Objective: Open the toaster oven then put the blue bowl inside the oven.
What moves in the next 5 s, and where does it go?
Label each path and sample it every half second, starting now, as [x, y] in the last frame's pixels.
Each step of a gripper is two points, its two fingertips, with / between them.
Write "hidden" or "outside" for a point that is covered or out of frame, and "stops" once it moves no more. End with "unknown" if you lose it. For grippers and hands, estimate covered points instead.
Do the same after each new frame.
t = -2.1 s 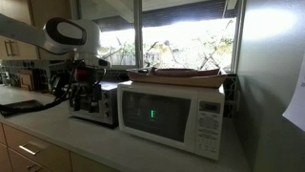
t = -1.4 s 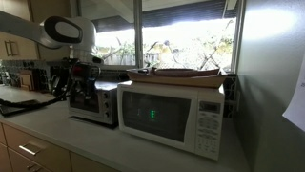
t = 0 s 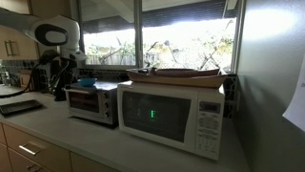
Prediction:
toaster oven door: [84, 102] [84, 102] [84, 102] [84, 102] [83, 103] [82, 103] [81, 103] [81, 104] [80, 104] [77, 107] [74, 111]
gripper: [68, 89]/[69, 82] [73, 93]/[78, 85] [76, 97]/[82, 88] [75, 100]/[83, 90] [76, 101]/[83, 91] [72, 103]/[81, 93] [68, 110]/[78, 100] [68, 110]/[79, 100] [67, 110]/[79, 100] [60, 115]/[74, 105] [53, 120]/[70, 112]

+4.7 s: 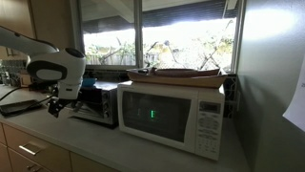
toaster oven door: [75, 109] [72, 113] [72, 117] [71, 120] stops
blue bowl: [87, 82] [87, 82] [87, 82] [87, 82] [87, 82] [87, 82] [87, 82] [87, 82] [87, 82] [86, 82] [76, 83]
gripper: [57, 117]/[72, 108] [52, 123]/[70, 116] [54, 128]/[74, 120] [57, 129]/[76, 121] [55, 112]/[70, 102] [55, 93]/[64, 84] [74, 85]/[78, 78] [90, 84]/[91, 79] [91, 84]/[91, 81] [87, 83]/[87, 83] [76, 83]/[76, 82]

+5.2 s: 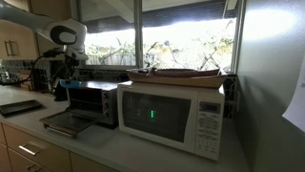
blue bowl: [70, 84] [67, 89] [64, 94] [71, 96] [79, 98] [86, 98] [90, 98] stops
gripper: [68, 84]/[69, 84] [58, 92]/[59, 92] [56, 95]/[57, 95] [67, 98]/[68, 98] [75, 100]/[75, 99] [80, 100]/[81, 99] [83, 99]/[83, 99] [84, 99]/[84, 99] [84, 100]/[85, 99] [77, 104]/[85, 98] [74, 101]/[86, 92]

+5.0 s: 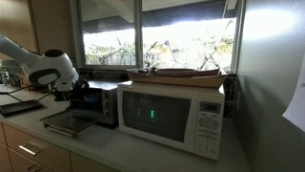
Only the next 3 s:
gripper: [74, 101]/[86, 92] [74, 100]/[86, 92] [65, 105]/[77, 97] [63, 109]/[74, 100] [64, 108]/[74, 99] [65, 96]/[69, 88] [64, 87]/[61, 80]

